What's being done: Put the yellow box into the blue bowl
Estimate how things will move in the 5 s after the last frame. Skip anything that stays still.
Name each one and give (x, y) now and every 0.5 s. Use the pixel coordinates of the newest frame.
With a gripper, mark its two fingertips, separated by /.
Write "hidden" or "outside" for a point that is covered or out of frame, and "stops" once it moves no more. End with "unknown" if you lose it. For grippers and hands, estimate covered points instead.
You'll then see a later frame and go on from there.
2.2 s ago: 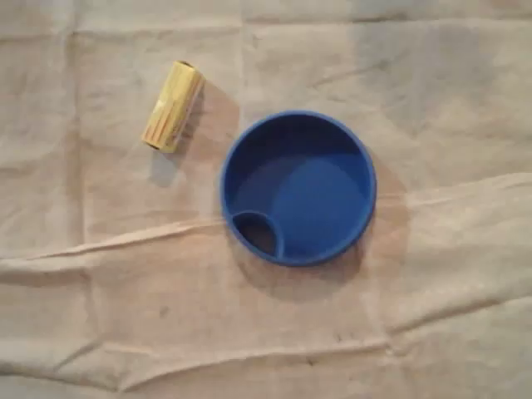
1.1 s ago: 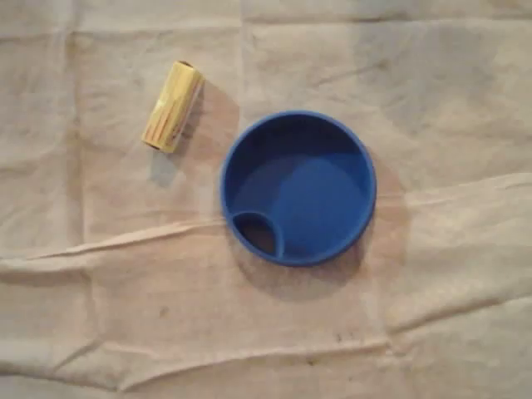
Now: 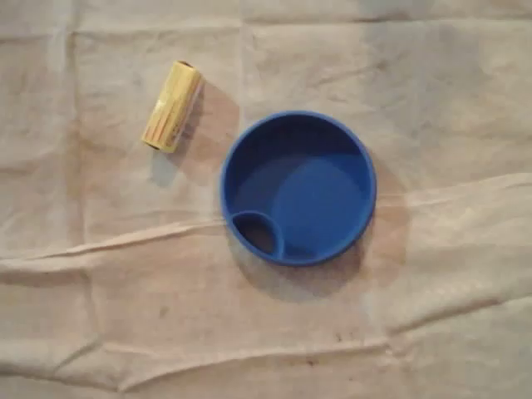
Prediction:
black robot gripper: outside outside (286, 6)/(295, 7) (211, 22)/(224, 24) (147, 35)/(172, 38) (125, 34)/(195, 45) (137, 16)/(218, 29) (129, 33)/(207, 58) (134, 53)/(208, 81) (131, 68)/(205, 94) (143, 76)/(214, 100)

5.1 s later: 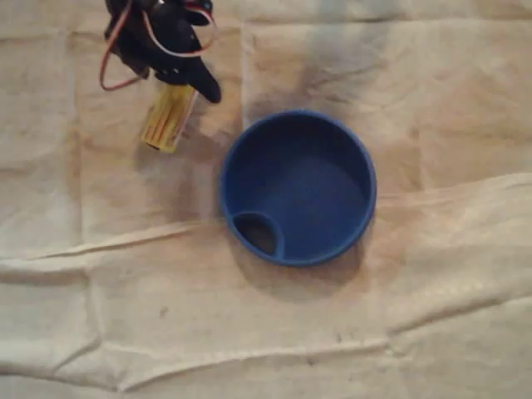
yellow box: (172, 106) (172, 106) (172, 106) (167, 101) (162, 90) (157, 94) (209, 99) (256, 126) (278, 153) (303, 171) (319, 182)
black robot gripper: (145, 77)/(216, 101) (152, 79)/(222, 101) (158, 81)/(209, 97) (157, 78)/(191, 90) (155, 69)/(183, 81) (154, 70)/(181, 90) (211, 74)/(238, 96) (259, 98)/(287, 124) (281, 123)/(308, 153) (289, 143)/(325, 178) (275, 147)/(313, 179)

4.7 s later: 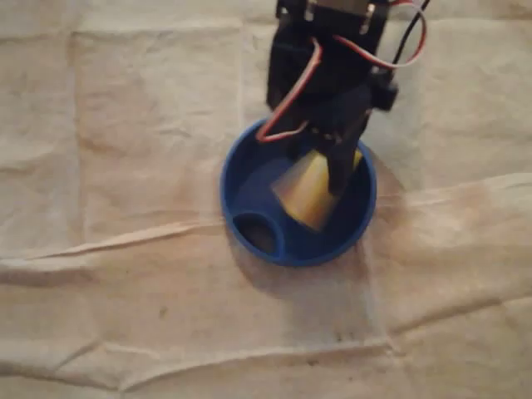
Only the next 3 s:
black robot gripper: (293, 155)/(336, 194) (263, 141)/(298, 169) (273, 86)/(286, 91) (339, 8)/(350, 11) outside outside outside

